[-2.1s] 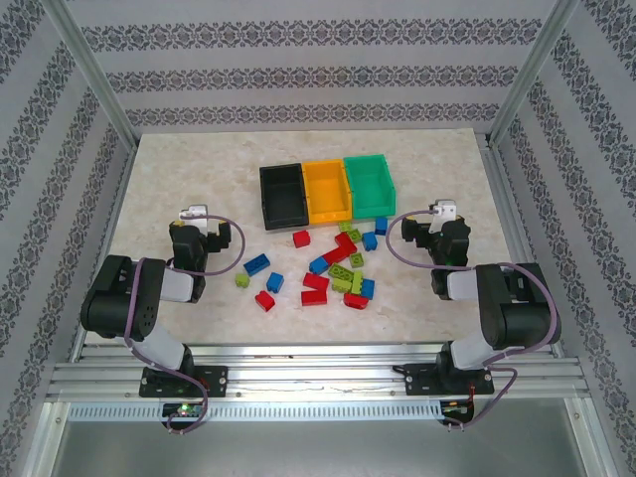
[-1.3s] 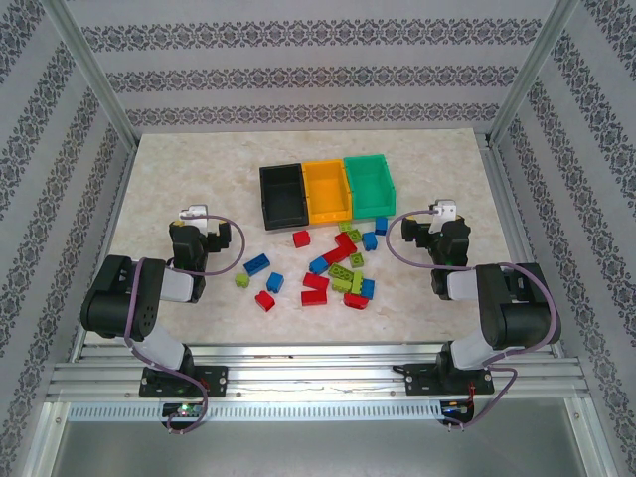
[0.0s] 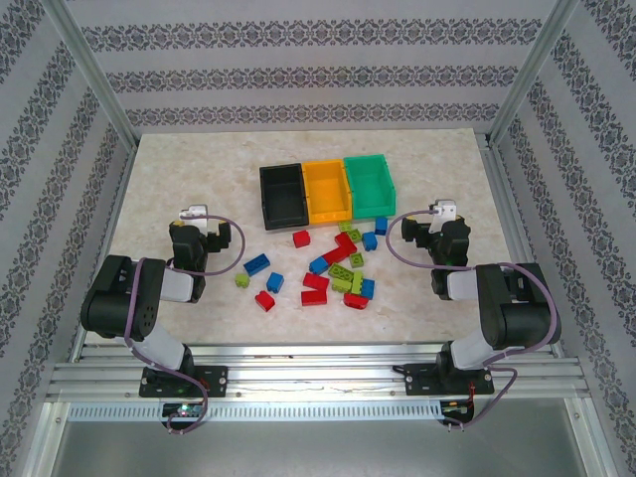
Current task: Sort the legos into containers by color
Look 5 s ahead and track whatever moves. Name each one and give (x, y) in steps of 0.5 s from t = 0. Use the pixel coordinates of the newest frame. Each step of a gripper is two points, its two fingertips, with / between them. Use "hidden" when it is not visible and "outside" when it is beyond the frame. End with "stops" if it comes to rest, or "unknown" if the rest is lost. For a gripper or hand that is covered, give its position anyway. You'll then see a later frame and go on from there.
long blue brick: (256, 264) (256, 264) (256, 264) (256, 264) (256, 264) (255, 263) (255, 257) (274, 222) (292, 189) stops
robot's left gripper: (185, 221)/(219, 220) (185, 221)/(219, 220) (176, 200)/(211, 194) (225, 240)/(250, 227) (239, 261)/(273, 262) (241, 263)/(265, 267) (252, 260)/(259, 261) (273, 199)/(281, 200) (267, 184)/(289, 186) (231, 202)/(255, 203) (231, 215)/(254, 216)
robot's right gripper: (411, 215)/(444, 215) (411, 214)/(445, 214) (428, 196)/(460, 204) (363, 216)/(387, 222) (354, 224)/(382, 226) (355, 226)/(383, 228) (355, 226)/(383, 228) (355, 226)/(383, 228) (364, 223)/(391, 227) (374, 218)/(393, 223) (374, 224)/(384, 226)

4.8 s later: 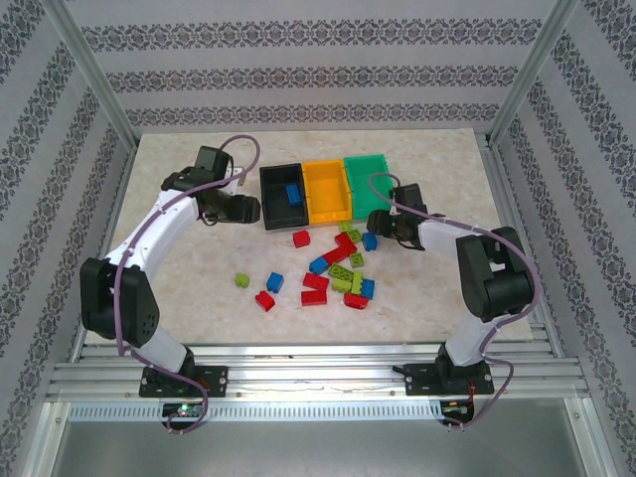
small blue brick: (369, 241) (369, 241) (366, 241) (366, 241) (366, 241) (367, 240) hidden hidden hidden (287, 182) (284, 182)
robot's right gripper: (372, 223)/(390, 226) (374, 225)/(381, 226) (310, 185)/(319, 184) (308, 205)/(323, 203) (357, 232)/(372, 233) (359, 236)/(374, 234) (361, 240)/(377, 238) (360, 244)/(371, 242) (311, 202)/(323, 200) (301, 213)/(316, 211) (305, 265)/(320, 258)

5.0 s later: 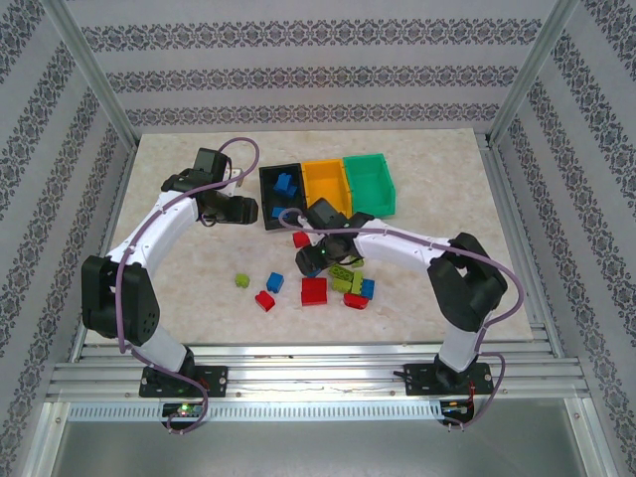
small blue brick: (312, 268) hidden hidden hidden hidden (289, 269) (288, 289) hidden hidden hidden (279, 200)
robot's left gripper: (228, 214)/(251, 215) (228, 214)/(251, 215) (227, 214)/(250, 215) (225, 213)/(248, 215) (225, 213)/(249, 215) (226, 214)/(249, 215) (225, 213)/(248, 215) (219, 213)/(243, 213) (219, 213)/(242, 212) stops
robot's right gripper: (305, 265)/(320, 258) (304, 272)/(319, 262) (305, 270)/(317, 262) (290, 200)/(302, 196) (299, 229)/(312, 225) (296, 251)/(315, 246) (290, 265)/(308, 258) (279, 292)/(298, 278) (287, 292)/(295, 285) (285, 209)/(297, 205) (280, 232)/(297, 226)

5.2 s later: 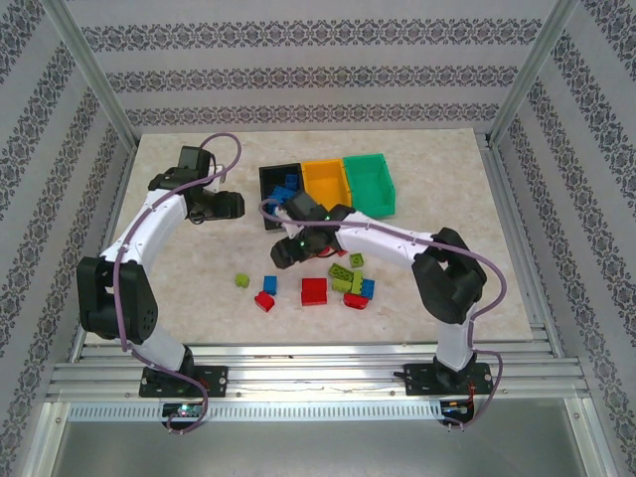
small blue brick: (270, 285) hidden hidden (275, 277) (275, 234) (274, 192) (274, 181) stops
robot's right gripper: (279, 259)/(296, 251) (265, 289)/(285, 278) (262, 286)/(282, 277) (269, 275)/(278, 271) (270, 186)/(287, 183) (298, 240)/(317, 234) (347, 275)/(367, 271) (364, 282)/(384, 281) (357, 283)/(377, 282) (364, 286)/(373, 286) (341, 231)/(350, 230)

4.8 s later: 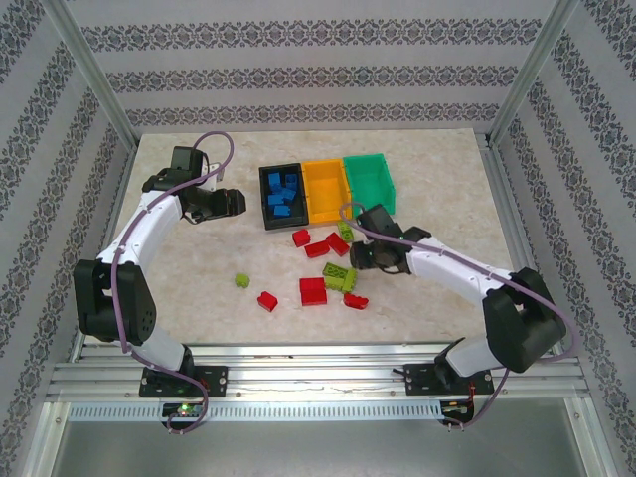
long green brick: (350, 280) (350, 280) (350, 280) (350, 280) (349, 280) (349, 280) (352, 280) (354, 279) (365, 185) stops
robot's right gripper: (356, 257)/(366, 256) (302, 198)/(312, 197) (286, 192)/(304, 189) (313, 233)/(331, 228) (343, 273)/(362, 271) (344, 278)/(362, 277) (342, 279)/(356, 278) (352, 253)/(358, 253) (363, 170)/(374, 172) (357, 208)/(371, 209) (350, 260)/(365, 257)

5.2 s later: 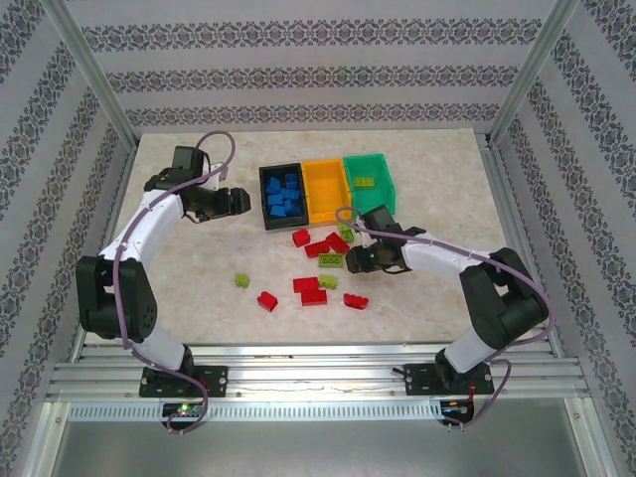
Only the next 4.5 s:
robot's right gripper: (351, 264)/(366, 261) (348, 266)/(361, 263) (354, 248)/(364, 247) (363, 188)/(375, 189) (358, 199)/(374, 201) (341, 232)/(357, 231) (338, 236)/(354, 234) (339, 233)/(355, 232) (341, 229)/(357, 229) (347, 237)/(362, 237)

